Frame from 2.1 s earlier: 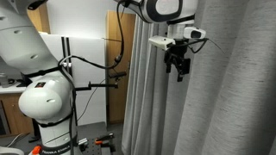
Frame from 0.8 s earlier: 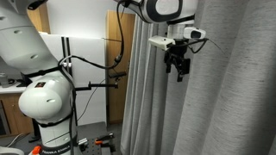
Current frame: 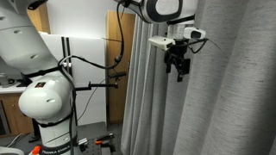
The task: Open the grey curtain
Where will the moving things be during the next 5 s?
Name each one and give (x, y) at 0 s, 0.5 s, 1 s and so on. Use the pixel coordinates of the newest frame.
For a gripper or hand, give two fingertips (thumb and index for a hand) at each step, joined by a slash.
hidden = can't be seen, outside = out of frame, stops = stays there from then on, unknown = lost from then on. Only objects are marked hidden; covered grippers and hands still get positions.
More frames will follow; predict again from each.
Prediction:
gripper: (179, 82)/(169, 74) (180, 82)/(170, 74) (195, 82)/(182, 74) (224, 77)/(207, 69) (249, 78)/(227, 68) outside/(252, 82) outside outside/(262, 78) outside outside outside

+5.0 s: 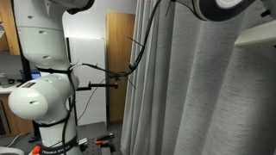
grey curtain: (203, 79) (203, 79) (201, 78) (193, 77) (177, 75) (166, 75) (163, 75) (160, 75) (158, 75) (156, 76) (155, 76)
human hand: outside outside outside outside outside outside outside (1, 140)/(9, 140) (5, 130)/(18, 128) (17, 117)/(29, 116) (29, 107)/(38, 108)
gripper: outside outside (264, 78)/(263, 77) (223, 66)/(223, 66) (199, 59)/(198, 59) (180, 57)/(179, 57) (166, 54)/(166, 54) (157, 51)/(157, 51) (149, 48)/(149, 48) (144, 46)/(144, 46) (142, 45)/(142, 45)

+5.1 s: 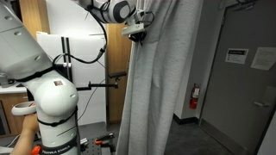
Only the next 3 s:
grey curtain: (155, 76) (155, 76) (155, 76) (157, 76) (161, 75) (171, 75) (178, 76)
human hand: (31, 105)/(40, 106) (39, 101)/(47, 103) (41, 102)/(49, 104) (36, 105)/(45, 108) (32, 113)/(42, 116) (17, 123)/(27, 125) (1, 130)/(10, 130)
gripper: (142, 45)/(141, 45) (140, 44)/(140, 44) (142, 46)/(141, 46) (140, 45)/(140, 45) (128, 66)/(124, 67) (114, 88)/(104, 89) (113, 94)/(102, 94)

